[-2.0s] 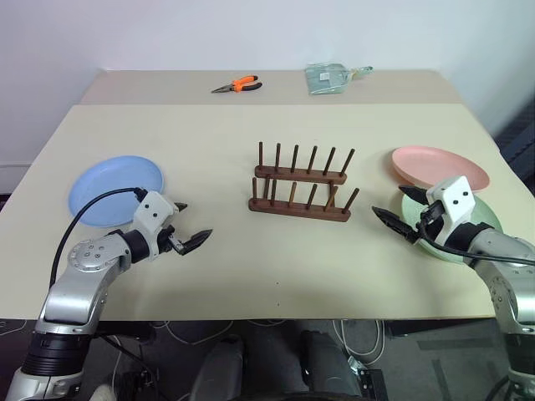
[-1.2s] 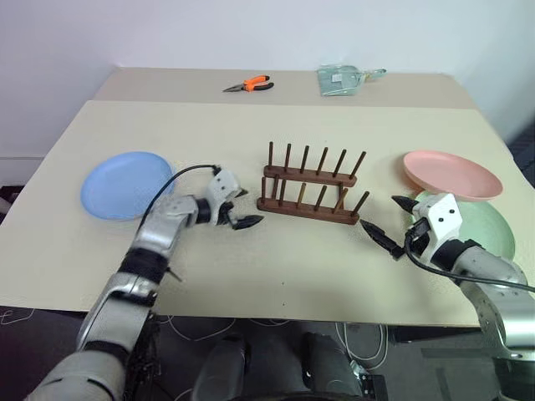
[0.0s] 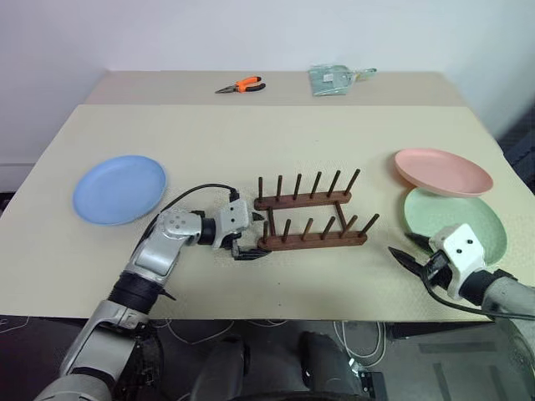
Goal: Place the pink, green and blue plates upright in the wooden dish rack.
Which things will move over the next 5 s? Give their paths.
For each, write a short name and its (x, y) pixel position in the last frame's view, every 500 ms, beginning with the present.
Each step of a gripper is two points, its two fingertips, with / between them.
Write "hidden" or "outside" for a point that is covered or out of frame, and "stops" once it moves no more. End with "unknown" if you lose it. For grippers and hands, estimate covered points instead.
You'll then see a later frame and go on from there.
wooden dish rack: (312, 213) (318, 215) (318, 185) (315, 183) (314, 183) (312, 182) (315, 183) (318, 183) (311, 182) stops
pink plate: (444, 172) (452, 175) (448, 175) (445, 173) (444, 171) (420, 94) (385, 111) (382, 158) (361, 155) stops
green plate: (456, 226) (463, 231) (460, 229) (456, 227) (456, 226) (453, 224) (457, 226) (461, 229) (452, 221) (466, 211) (452, 54)
left gripper: (273, 251)/(265, 218) (266, 263)/(263, 260) (272, 213)/(269, 211) (274, 233)/(271, 230) (291, 238)/(288, 235) (275, 237)/(273, 234) (278, 231)/(275, 227) (279, 231)/(277, 227) (289, 241)/(287, 238) (288, 239)/(286, 236) (264, 225)/(261, 222)
right gripper: (388, 246)/(405, 233) (345, 253)/(349, 250) (349, 218)/(353, 216) (397, 208)/(418, 179) (435, 189)/(440, 181) (401, 118)/(409, 116) (377, 120)/(382, 119) (411, 115)/(446, 114) (402, 235)/(438, 218) (420, 221)/(429, 218) (449, 37)/(456, 35)

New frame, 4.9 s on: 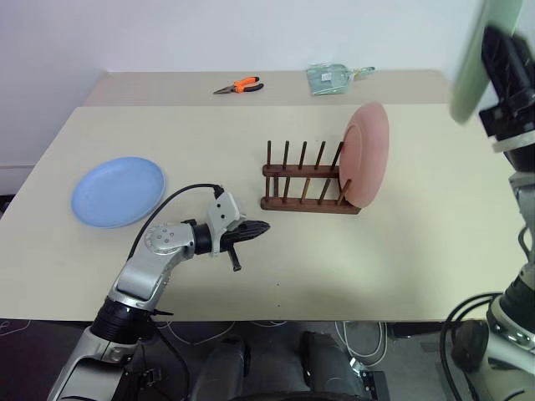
green plate: (488, 43) (306, 99) (316, 124) (315, 142) (320, 153) (325, 154) (321, 153) (322, 153) (324, 154) (321, 153) (317, 152)
blue plate: (118, 192) (120, 190) (115, 193) (112, 195) (115, 193) (136, 172) (203, 103) (228, 85) (249, 68) (265, 92) (282, 116)
left gripper: (270, 226)/(267, 224) (238, 218)/(236, 216) (240, 221)/(237, 218) (132, 186)/(120, 184) (46, 188)/(32, 187) (108, 196)/(105, 192) (135, 106)/(129, 107) (69, 70)/(54, 84) (98, 103)/(72, 110) (158, 151)/(136, 149) (218, 200)/(201, 188)
right gripper: (487, 26)/(494, 24) (301, 79)/(305, 78) (311, 99)/(315, 98) (293, 101)/(320, 67) (249, 140)/(281, 87) (224, 181)/(243, 129) (225, 178)/(234, 132) (227, 143)/(239, 122) (236, 98)/(261, 98) (256, 102)/(273, 101) (276, 106)/(284, 105)

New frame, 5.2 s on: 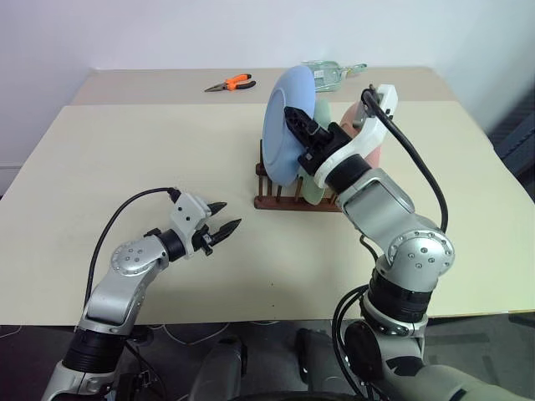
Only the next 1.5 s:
blue plate: (288, 125) (277, 151) stops
left gripper: (242, 219)/(227, 203) (245, 219)/(231, 202) (238, 217)/(223, 201) (203, 213)/(187, 200)
right gripper: (284, 108)/(289, 106) (278, 86)/(294, 78) (319, 88)/(366, 54) (401, 206)/(436, 182)

